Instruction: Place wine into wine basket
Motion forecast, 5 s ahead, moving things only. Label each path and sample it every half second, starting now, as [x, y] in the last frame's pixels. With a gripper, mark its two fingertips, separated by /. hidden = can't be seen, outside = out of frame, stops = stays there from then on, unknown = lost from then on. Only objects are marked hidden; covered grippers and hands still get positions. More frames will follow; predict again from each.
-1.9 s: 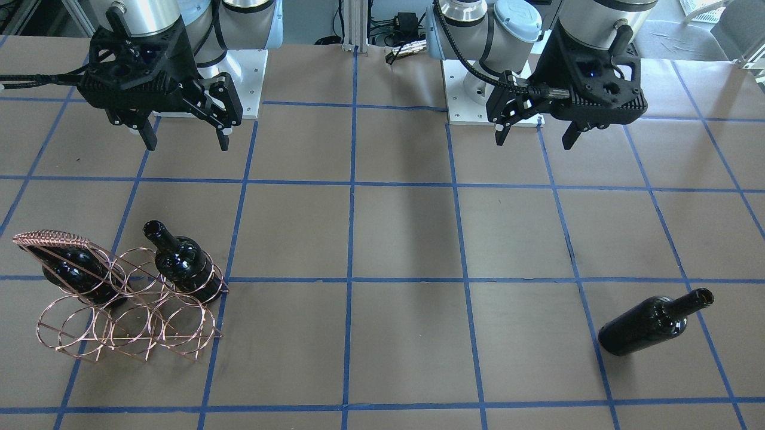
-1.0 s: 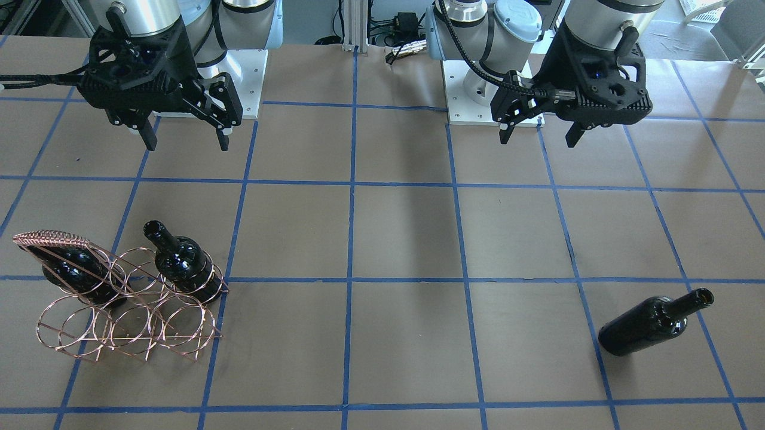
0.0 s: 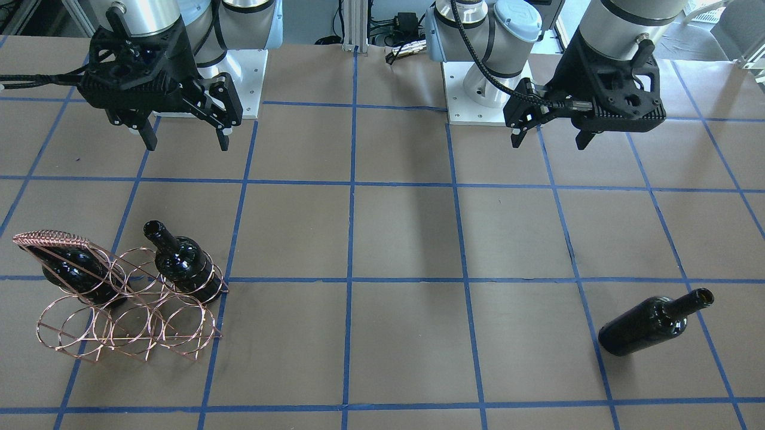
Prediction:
robot's left gripper: [575, 146]/[516, 144] [600, 163]/[541, 160] [683, 203]/[622, 198] [741, 251]/[678, 244] [743, 292]/[682, 283] [724, 305]/[669, 297] [705, 308]/[668, 302] [699, 311]/[666, 306] [699, 317]/[667, 312] [690, 315]/[671, 312] [692, 312]/[673, 309]

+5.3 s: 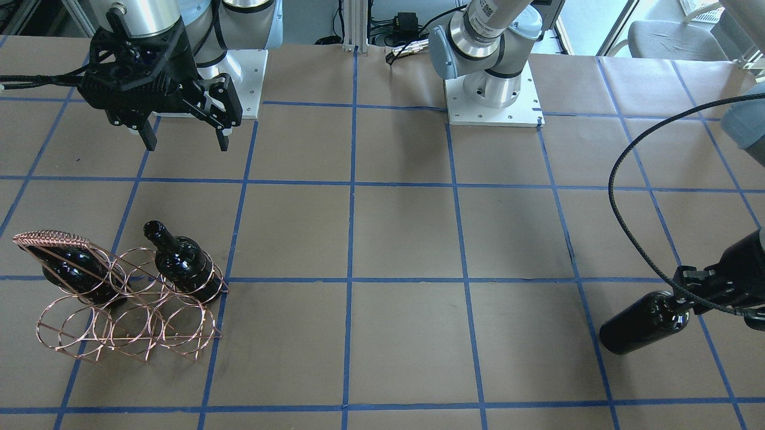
dark wine bottle: [654, 319] [604, 304] [549, 283] [484, 250] [420, 217] [383, 200] [375, 199] stops
robot's left gripper: [693, 310]/[673, 307] [644, 295]/[623, 293] [564, 262]/[543, 259] [471, 224]/[451, 220] [411, 190]/[394, 185] [386, 180]/[370, 174] [385, 183]/[368, 178] [384, 186]/[368, 180] [383, 190]/[365, 184] [400, 188]/[352, 172] [457, 188]/[396, 177]

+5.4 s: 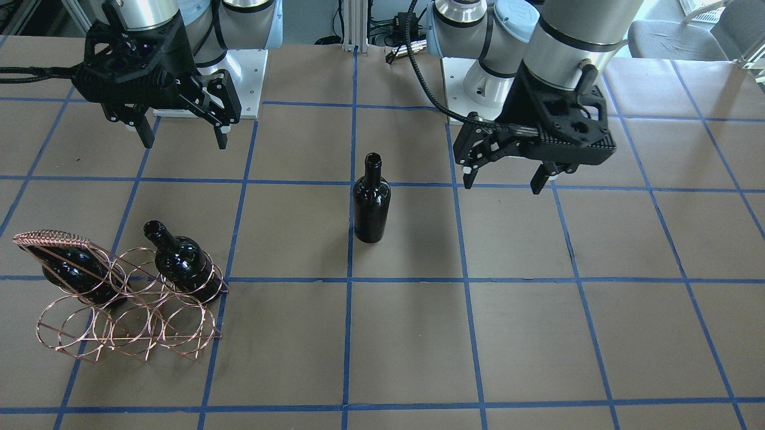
dark wine bottle: [372, 202] [372, 202] [372, 202] [372, 202] [364, 202] [343, 203] [323, 205] [285, 207] [211, 213] [138, 220] [108, 227]
robot's left gripper: [526, 191]/[465, 185] [590, 176]/[531, 177] [587, 166]/[530, 166] [581, 161]/[525, 162] [577, 157]/[521, 157] [577, 152]/[521, 152] stops
robot's right gripper: [222, 148]/[154, 146] [294, 146]/[231, 139] [388, 155]/[331, 149] [390, 173]/[341, 166] [393, 176]/[347, 170] [387, 176]/[370, 174] [373, 178]/[356, 176] [284, 164]/[264, 162] [169, 155]/[148, 156] [102, 158]/[77, 158] [81, 198]/[55, 200]

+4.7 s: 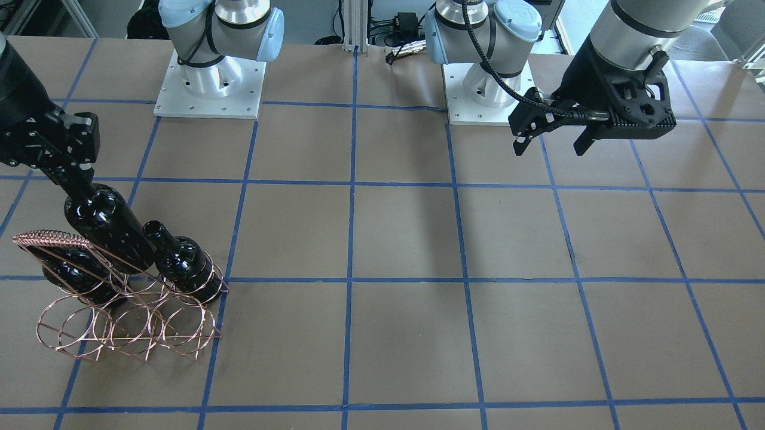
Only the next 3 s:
dark wine bottle: [105, 222] [111, 231] [116, 240] [122, 249] [125, 252] [127, 256] [130, 262]
robot's right gripper: [88, 177]/[62, 177] [82, 208]/[56, 210] [84, 209]/[59, 211] [97, 211]/[73, 214] [106, 216]/[83, 219] [108, 213]/[75, 218] [112, 184]/[40, 191]

